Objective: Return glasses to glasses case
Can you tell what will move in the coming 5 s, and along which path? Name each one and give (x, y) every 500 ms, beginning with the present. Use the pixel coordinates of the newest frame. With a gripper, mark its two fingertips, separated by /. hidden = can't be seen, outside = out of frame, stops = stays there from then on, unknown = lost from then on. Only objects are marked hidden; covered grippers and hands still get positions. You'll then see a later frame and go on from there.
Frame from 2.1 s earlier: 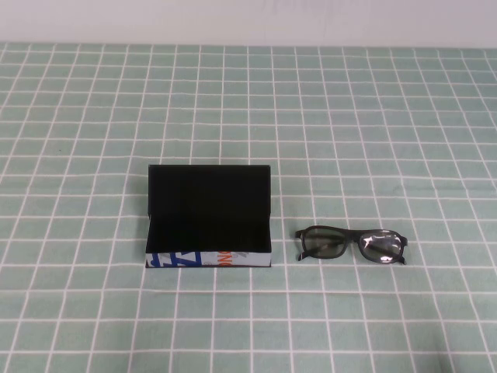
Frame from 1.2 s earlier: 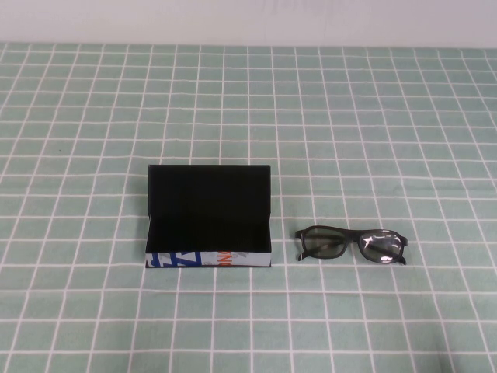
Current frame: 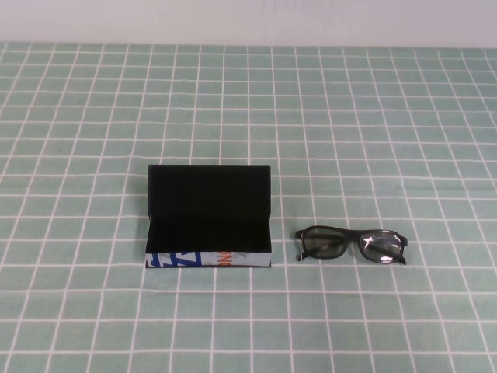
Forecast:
black-framed glasses: (351, 244) (351, 244) (351, 244) (351, 244) (351, 244) (351, 244) (351, 243) (353, 239) (306, 180) (213, 222) (215, 229)
robot's left gripper: outside outside outside outside (43, 185)/(43, 185) (89, 194)/(89, 194) (90, 191)/(90, 191) stops
robot's right gripper: outside outside outside outside (379, 163)/(380, 162) (351, 226)/(357, 211) (346, 243)/(352, 229) (347, 236)/(348, 233) (298, 175)/(298, 174) (208, 220)/(208, 219) (211, 229)/(211, 228)

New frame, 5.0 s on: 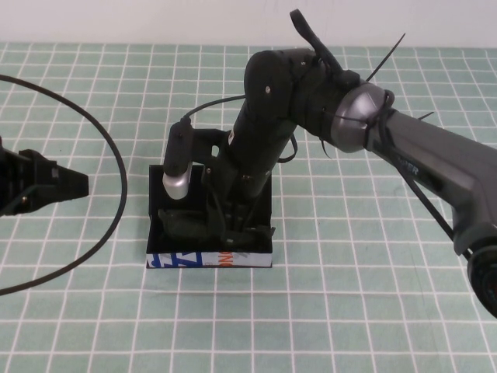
black-framed glasses: (215, 229) (213, 233) (212, 236) (211, 237) (211, 237) (210, 240) (210, 239) hidden hidden hidden hidden
black glasses case with printed side: (209, 216) (209, 217) (210, 218) (209, 217) (209, 217) (210, 221) (209, 229) (207, 240) stops
robot's left gripper: (88, 189)/(88, 189) (89, 191)/(89, 191) (153, 219)/(153, 219) (188, 265)/(188, 265) (194, 272)/(194, 272) (192, 267)/(192, 267) (191, 265)/(191, 265) (190, 265)/(190, 265) (220, 254)/(220, 254) (104, 258)/(104, 258) outside
robot's right gripper: (211, 229)/(211, 228) (208, 230)/(210, 218) (191, 134)/(191, 134) (213, 125)/(213, 124) (212, 154)/(212, 154) (208, 171)/(208, 170) (199, 182)/(199, 182) (198, 225)/(198, 225) (195, 185)/(196, 185) (212, 78)/(213, 78) (351, 42)/(351, 42)

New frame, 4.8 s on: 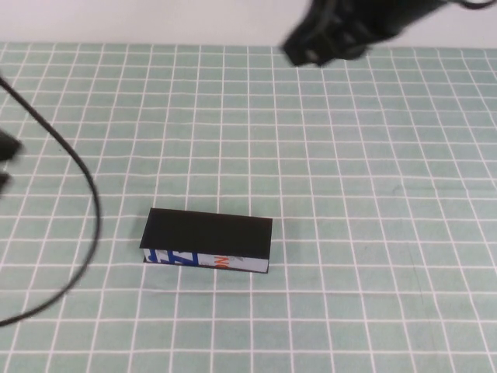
robot's left gripper: (21, 149)/(21, 149) outside (7, 226)/(7, 226) (9, 228)/(10, 228) (9, 227)/(9, 227) outside outside outside stops
robot's right gripper: (288, 51)/(288, 51) (445, 91)/(445, 91) outside outside outside outside outside outside outside outside outside

